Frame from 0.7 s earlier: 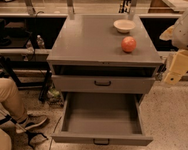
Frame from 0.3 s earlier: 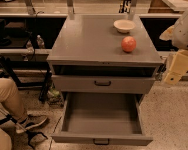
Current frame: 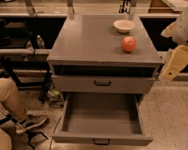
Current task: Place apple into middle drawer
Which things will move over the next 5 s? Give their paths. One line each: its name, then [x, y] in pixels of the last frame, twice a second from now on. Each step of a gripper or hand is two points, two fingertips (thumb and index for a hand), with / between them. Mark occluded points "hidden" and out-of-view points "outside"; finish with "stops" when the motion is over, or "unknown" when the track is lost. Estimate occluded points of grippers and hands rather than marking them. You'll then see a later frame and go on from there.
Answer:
red apple: [129, 44] [129, 44] [129, 44] [129, 44] [129, 44] [129, 44] [129, 44] [130, 45] [131, 46] [134, 48] [142, 52]
robot gripper with yellow fingers: [164, 81]/[161, 76] [153, 63]/[152, 58] [145, 54]/[145, 51] [140, 52]/[140, 48] [136, 51]/[136, 47] [129, 51]/[132, 44] [122, 50]/[127, 41] [118, 50]/[125, 39] [121, 49]/[127, 41] [124, 50]/[130, 44] [131, 53]/[137, 46]

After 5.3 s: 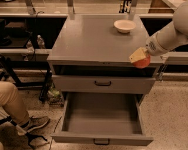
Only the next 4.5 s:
red apple: [141, 60] [140, 70] [141, 75] [138, 92] [132, 105] [126, 112] [120, 115] [118, 116] [116, 119] [120, 120]
robot gripper with yellow fingers: [130, 61]/[136, 54] [130, 71]/[135, 64] [130, 75]/[136, 69] [129, 91]/[133, 86] [124, 104]/[128, 99] [118, 111]/[122, 106] [112, 114]/[116, 109] [111, 115]/[114, 111] [108, 116]/[111, 110] [106, 116]/[110, 109]
human hand: outside outside outside outside outside outside [1, 84]/[3, 81] [1, 84]/[2, 81] [1, 86]/[3, 82] [1, 91]/[5, 86]

